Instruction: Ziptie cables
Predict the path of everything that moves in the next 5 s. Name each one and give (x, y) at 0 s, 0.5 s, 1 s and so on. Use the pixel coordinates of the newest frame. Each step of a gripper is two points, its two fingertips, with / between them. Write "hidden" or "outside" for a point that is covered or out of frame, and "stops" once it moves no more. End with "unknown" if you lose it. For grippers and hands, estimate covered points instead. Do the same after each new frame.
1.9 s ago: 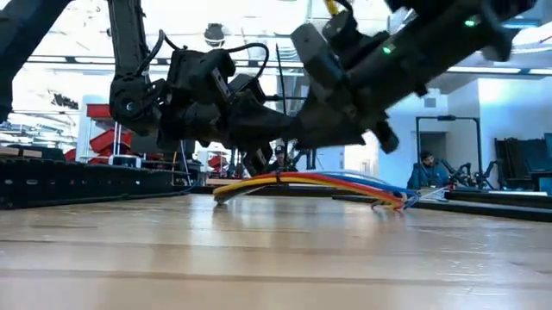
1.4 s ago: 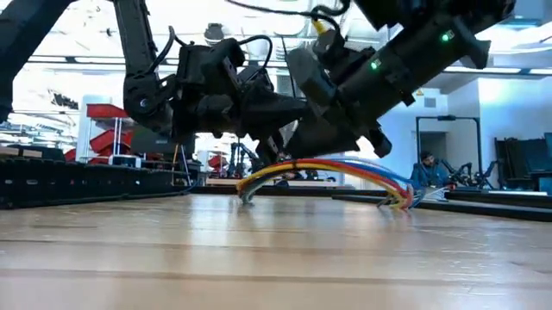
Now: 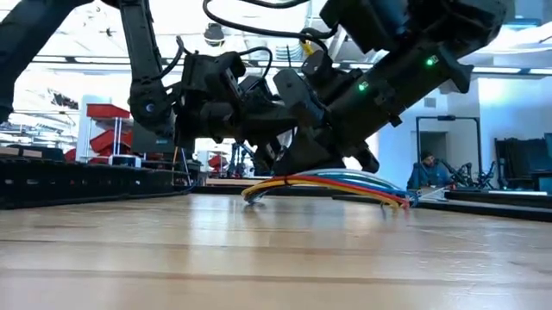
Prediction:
multicolored cable bundle: (328, 184) (328, 186) (329, 197) (330, 207) stops
black zip tie: (292, 119) (290, 122) (295, 119) (302, 112) stops
left gripper: (306, 115)/(304, 121) (302, 111)/(300, 116) (291, 93)/(296, 102) (283, 75)/(295, 89) (282, 61)/(293, 75) (288, 61)/(295, 73) (306, 98)/(306, 104) (270, 105)/(267, 107) (183, 135)/(186, 135) (138, 148)/(149, 147) (104, 157)/(123, 156)
right gripper: (272, 170)/(277, 175) (271, 172)/(276, 177) (278, 156)/(287, 167) (307, 130)/(320, 147) (347, 120)/(358, 135) (358, 128)/(368, 140) (368, 131)/(377, 142) (367, 132)/(376, 143) (367, 136)/(373, 143) (368, 138)/(375, 144) (371, 140)/(377, 146)

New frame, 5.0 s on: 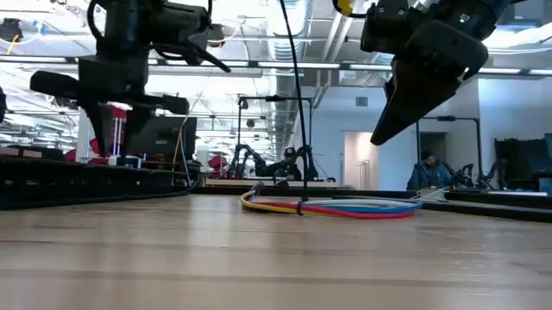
left gripper: (104, 157)/(123, 156) (93, 173)/(112, 173) (122, 159)/(132, 159) (142, 150)/(145, 150) (144, 152)/(147, 151) (129, 165)/(133, 164) (114, 179)/(119, 177) (107, 174)/(112, 172) (105, 140)/(110, 139) (116, 165)/(120, 164) (115, 162)/(120, 160)
right gripper: (371, 140)/(377, 146) (373, 143)/(379, 148) (373, 143)/(380, 149) (373, 144)/(382, 149) (372, 143)/(384, 149) (369, 142)/(383, 149) (367, 141)/(383, 149) (367, 141)/(384, 149) (367, 141)/(384, 149) (369, 143)/(386, 151) (371, 144)/(389, 152)

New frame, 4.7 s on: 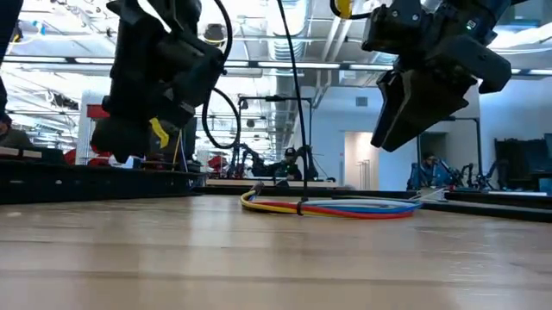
black slotted cable tray: (93, 182) (93, 182) (93, 182) (97, 178) (98, 180) (96, 183) (95, 183) (87, 183) (84, 176) (105, 159) (122, 179)
left gripper: (120, 164)/(124, 162) (111, 160)/(117, 158) (101, 168)/(108, 166) (107, 170)/(113, 168) (116, 173)/(121, 171) (111, 175)/(116, 173) (102, 165)/(108, 163) (89, 178)/(95, 175) (90, 173)/(96, 171) (133, 147)/(139, 145) (144, 166)/(150, 164)

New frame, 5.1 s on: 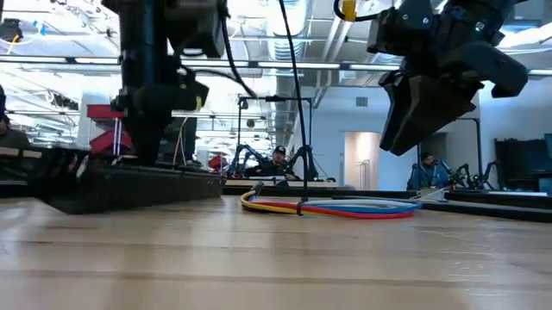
black slotted cable tray: (125, 183) (131, 187) (131, 187) (131, 187) (131, 187) (132, 189) (132, 189) (132, 189) (139, 189) (171, 189) (200, 189)
left gripper: (147, 170)/(152, 168) (150, 170)/(155, 168) (162, 147)/(166, 146) (200, 155)/(204, 153) (218, 162)/(222, 161) (207, 170)/(211, 169) (187, 115)/(191, 114) (60, 157)/(66, 155) (100, 195)/(106, 192) (144, 209)/(151, 205) (166, 185)/(171, 182)
right gripper: (380, 149)/(397, 156) (387, 152)/(406, 158) (398, 155)/(418, 159) (395, 152)/(407, 156) (393, 151)/(400, 154) (391, 152)/(399, 156) (389, 153)/(398, 157) (355, 160)/(360, 164) (313, 125)/(325, 139) (291, 104)/(306, 124) (302, 143)/(311, 153)

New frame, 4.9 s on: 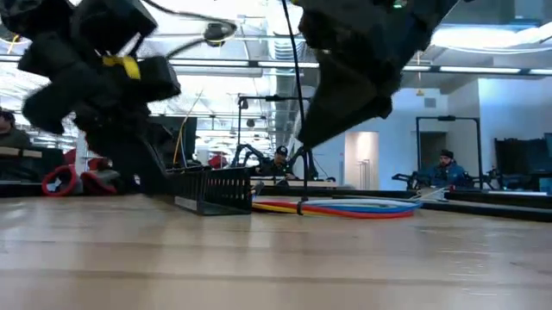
multicolored cable bundle: (330, 207) (330, 207) (333, 185) (336, 163) (286, 123) (258, 91) (254, 76) (252, 65) (254, 61) (282, 52) (344, 29)
black zip tie: (301, 108) (301, 108) (302, 85) (303, 62) hidden hidden hidden hidden hidden hidden hidden
left gripper: (167, 197)/(173, 194) (159, 139)/(164, 134) (158, 88)/(163, 83) (157, 37)/(162, 31) (156, 21)/(162, 15) (159, 62)/(164, 57) (170, 77)/(173, 73) (182, 70)/(185, 66) (191, 80)/(194, 75) (176, 119)/(180, 115) (151, 177)/(158, 173)
right gripper: (298, 139)/(307, 150) (319, 160)/(328, 165) (309, 146)/(316, 151) (298, 132)/(305, 137) (250, 75)/(257, 80) (222, 25)/(230, 30) outside outside outside outside outside

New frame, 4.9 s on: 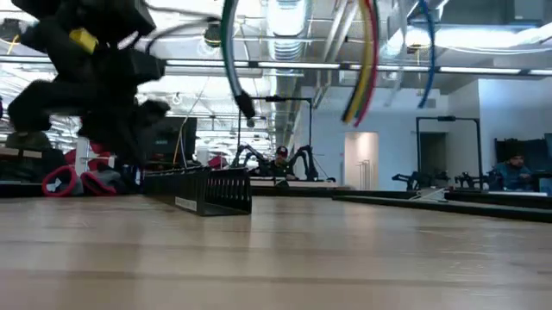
multicolored cable bundle: (338, 26) (369, 40) (381, 43) (384, 45) (373, 48) (379, 47) (387, 46) (393, 46) stops
black slotted cable tray: (200, 189) (217, 189) (242, 189) (252, 189) (238, 189) (215, 189) (186, 188) (168, 188) (171, 188) (179, 188) (187, 188)
left gripper: (141, 170)/(147, 166) (195, 205)/(203, 201) (263, 166)/(268, 163) (243, 165)/(248, 162) (188, 181)/(194, 178) (169, 184)/(174, 181) (195, 165)/(200, 162) (155, 141)/(159, 139) (63, 135)/(68, 133) (64, 157)/(70, 155) (65, 178)/(72, 176)

